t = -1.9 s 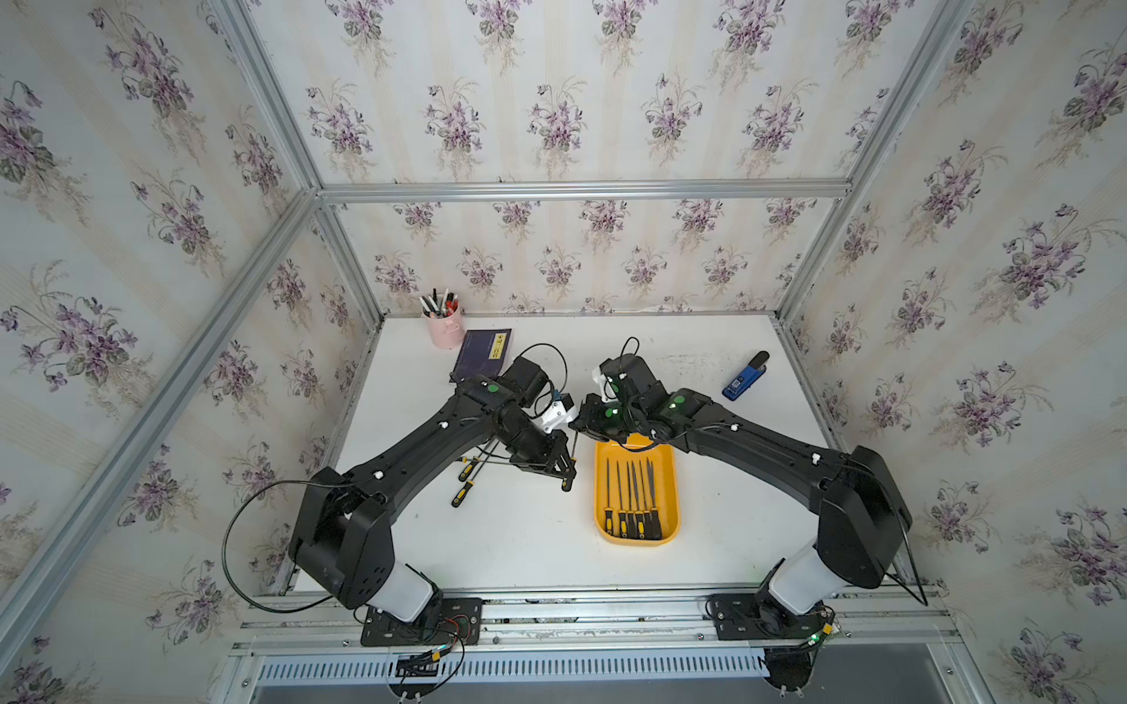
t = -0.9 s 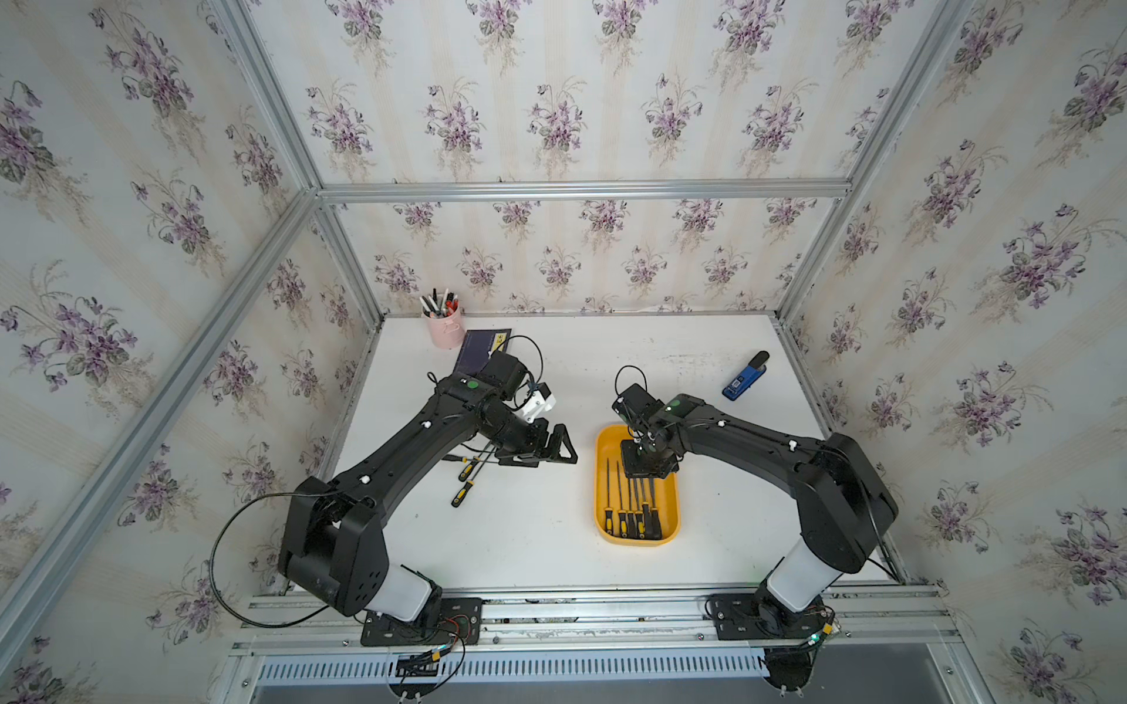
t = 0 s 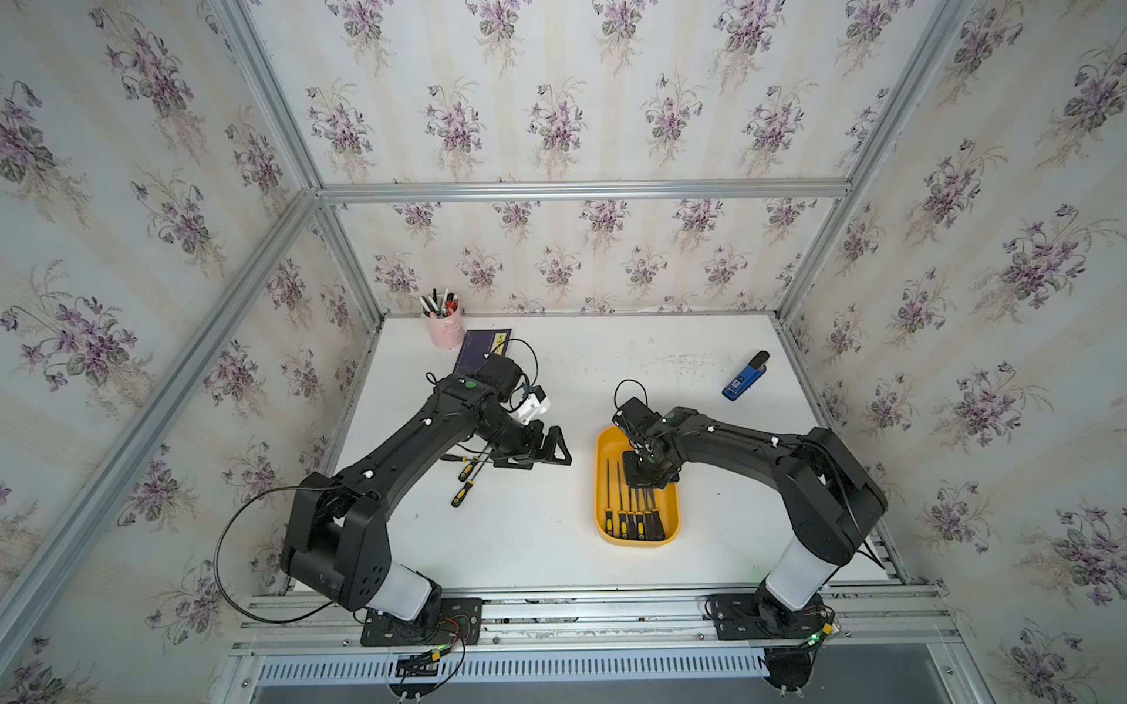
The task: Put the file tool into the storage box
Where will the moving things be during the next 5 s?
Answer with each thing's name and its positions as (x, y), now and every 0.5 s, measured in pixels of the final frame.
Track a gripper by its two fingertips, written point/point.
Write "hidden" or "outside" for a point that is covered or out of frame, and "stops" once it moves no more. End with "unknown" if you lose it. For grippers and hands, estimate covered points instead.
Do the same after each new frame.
black-handled file: (475, 461) (475, 461) (475, 461) (475, 461) (475, 461) (476, 464) (477, 476) (479, 481) (477, 481) (485, 470) (511, 450)
file with yellow-black handle: (474, 475) (474, 475) (474, 475) (474, 475) (474, 475) (475, 477) (484, 486) (490, 487) stops
robot's left gripper: (533, 465)/(569, 462) (530, 465)/(567, 461) (479, 471)/(523, 467) (439, 459)/(473, 460) (436, 447)/(462, 449) (440, 456)/(467, 458) (445, 486)/(473, 485) (453, 497)/(486, 491) (461, 513)/(481, 511) (478, 501)/(484, 500) (507, 474)/(513, 474)
robot's right gripper: (638, 483)/(643, 483) (636, 473)/(645, 473) (624, 438)/(635, 438) (623, 442)/(634, 443) (621, 448)/(631, 449) (620, 452)/(630, 453) (620, 453)/(629, 454) (617, 453)/(627, 454) (611, 451)/(620, 451) (612, 455)/(621, 455) (610, 441)/(619, 443)

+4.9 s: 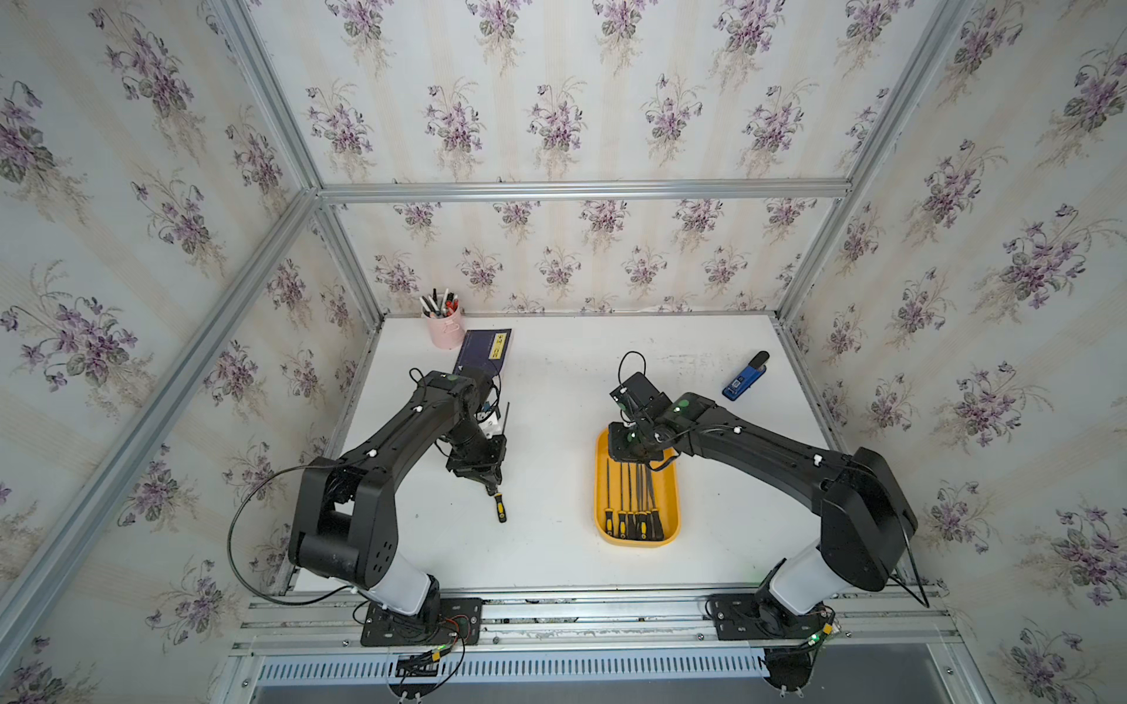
black-handled file: (498, 449) (545, 452) (587, 455) (595, 460) (603, 464) (625, 477) (637, 491) (636, 501) stops
robot's left gripper: (493, 482)/(500, 482) (567, 481)/(572, 481) (582, 487)/(587, 487) (584, 488)/(589, 488) (570, 484)/(599, 480) (544, 455)/(581, 449) (536, 465)/(575, 460) (533, 468)/(571, 463) (532, 468)/(570, 462) (530, 466)/(569, 462) (509, 477)/(552, 472)
robot's right gripper: (610, 452)/(620, 452) (602, 408)/(610, 412) (592, 403)/(599, 406) (597, 407)/(599, 407) (605, 414)/(607, 415) (631, 435)/(633, 435) (633, 451)/(635, 451) (629, 463)/(632, 463) (628, 465)/(631, 465) (627, 458)/(637, 459) (624, 431)/(634, 432)

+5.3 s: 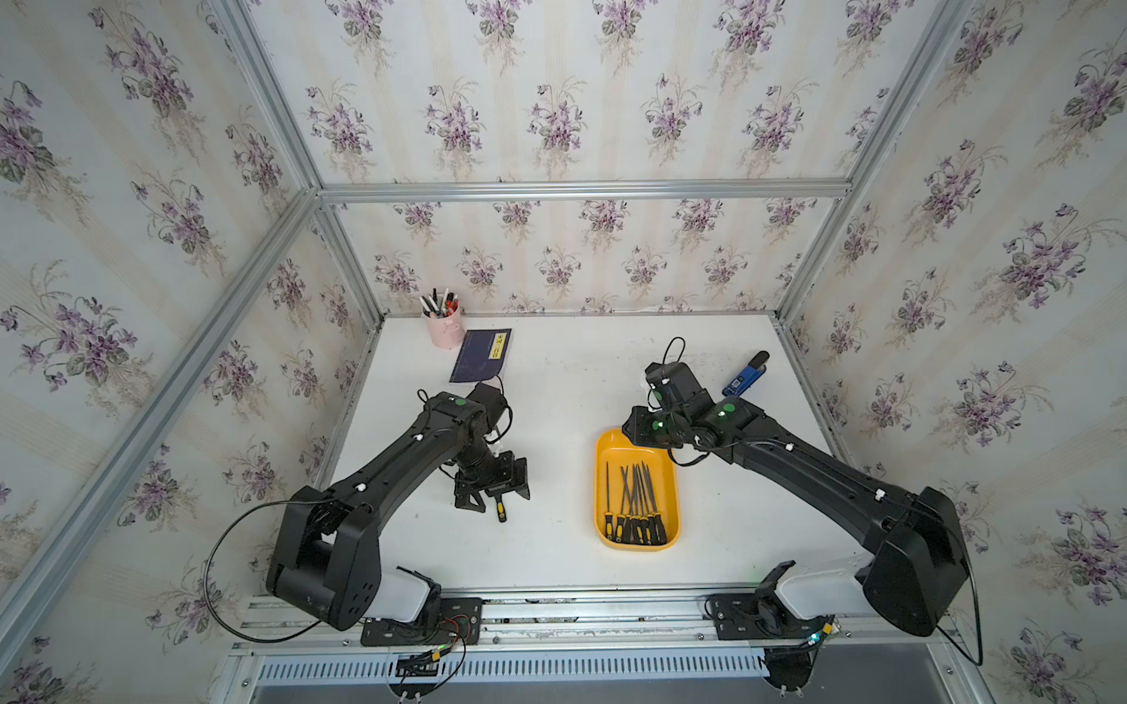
file with yellow-black handle: (495, 488) (495, 488) (498, 488) (509, 478) (528, 471) (547, 472) (565, 473) (577, 474) (582, 475) (609, 486) (622, 498)
robot's left gripper: (486, 509)/(528, 497) (487, 510)/(513, 503) (497, 506)/(507, 503) (504, 500)/(510, 499) (542, 484)/(547, 485) (570, 489)/(575, 490) (570, 491)/(575, 491) (572, 490)/(577, 490) (571, 490)/(580, 491) (550, 474)/(589, 474) (539, 485)/(579, 484)
robot's right gripper: (623, 430)/(633, 431) (624, 437)/(634, 437) (625, 441)/(634, 442) (626, 444)/(635, 445) (608, 437)/(618, 439) (581, 427)/(590, 429) (587, 432)/(595, 435) (574, 441)/(582, 444) (575, 437)/(577, 437) (604, 452)/(606, 452) (614, 473)/(616, 473)

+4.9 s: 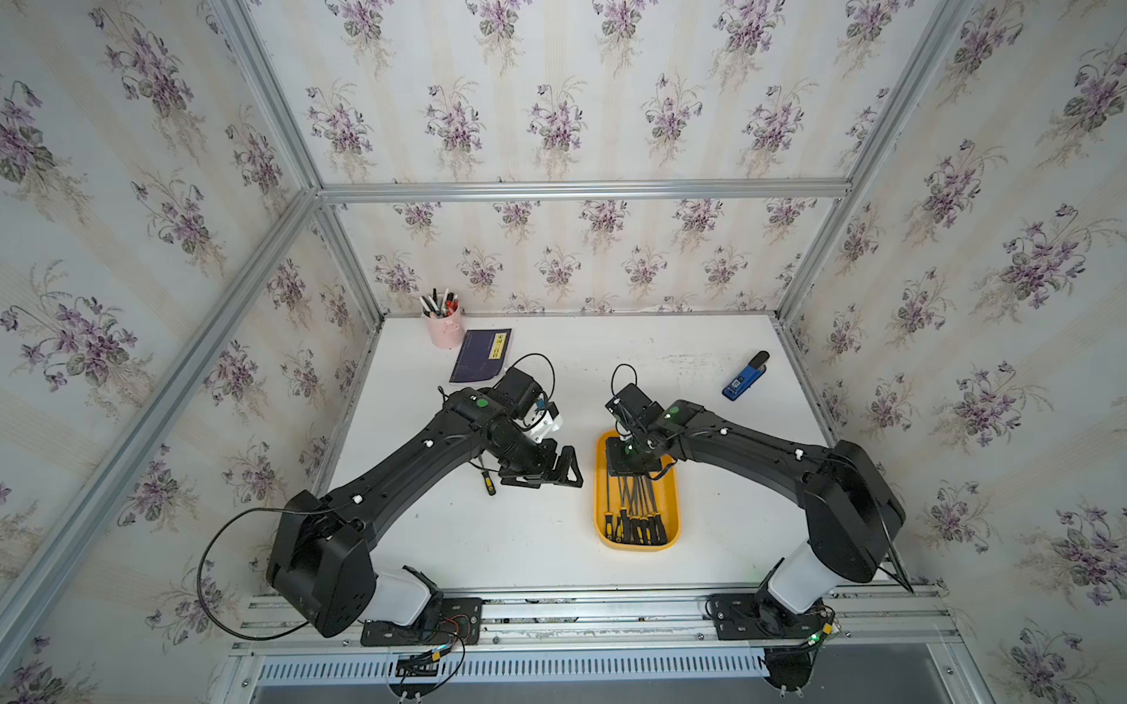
file with yellow-black handle: (482, 463) (482, 463) (482, 463) (482, 463) (482, 463) hidden hidden hidden (495, 465) (547, 445) (565, 452)
robot's left gripper: (541, 484)/(580, 483) (537, 487)/(578, 486) (536, 488)/(576, 488) (533, 487)/(574, 487) (497, 501)/(542, 494) (478, 506)/(512, 494) (480, 496)/(501, 488) (486, 495)/(490, 494) (493, 502)/(499, 500) (540, 481)/(546, 480) (559, 488)/(564, 488)
robot's right gripper: (613, 469)/(615, 469) (613, 477)/(614, 477) (613, 480)/(615, 480) (610, 471)/(617, 471) (609, 436)/(617, 437) (612, 438)/(620, 439) (615, 446)/(623, 447) (611, 448)/(619, 448) (613, 449)/(620, 449) (597, 436)/(608, 441) (581, 420)/(591, 425)

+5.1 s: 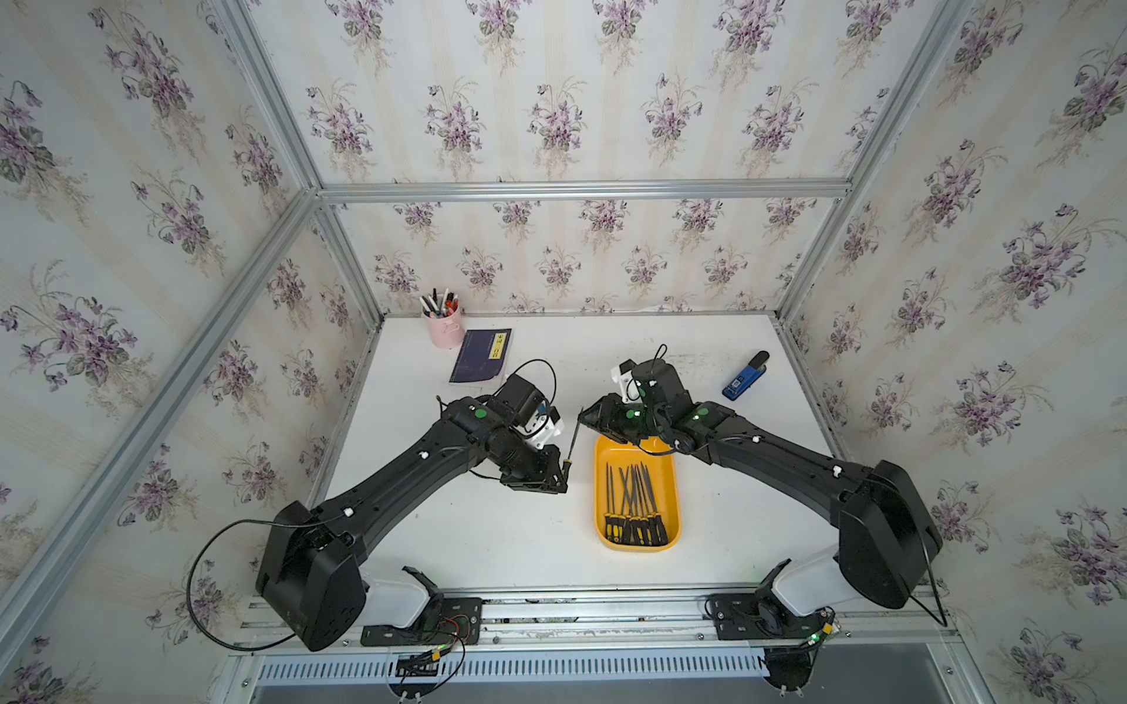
file with yellow-black handle: (570, 454) (573, 458) (594, 465) (627, 493) (625, 502) stops
robot's left gripper: (560, 489)/(565, 489) (564, 491)/(570, 491) (548, 483)/(585, 480) (536, 488)/(575, 482) (532, 490)/(573, 485) (530, 493)/(570, 488) (529, 494)/(570, 490) (523, 458)/(563, 453) (391, 414)/(435, 394) (417, 425)/(460, 421) (417, 411)/(460, 408)
robot's right gripper: (579, 418)/(589, 424) (576, 422)/(576, 422) (591, 427)/(592, 427) (626, 471)/(628, 471) (618, 475)/(620, 475) (617, 481)/(618, 481) (611, 474)/(620, 474) (624, 410)/(636, 411) (747, 402)/(795, 418) (744, 400)/(789, 412) (719, 408)/(762, 415)

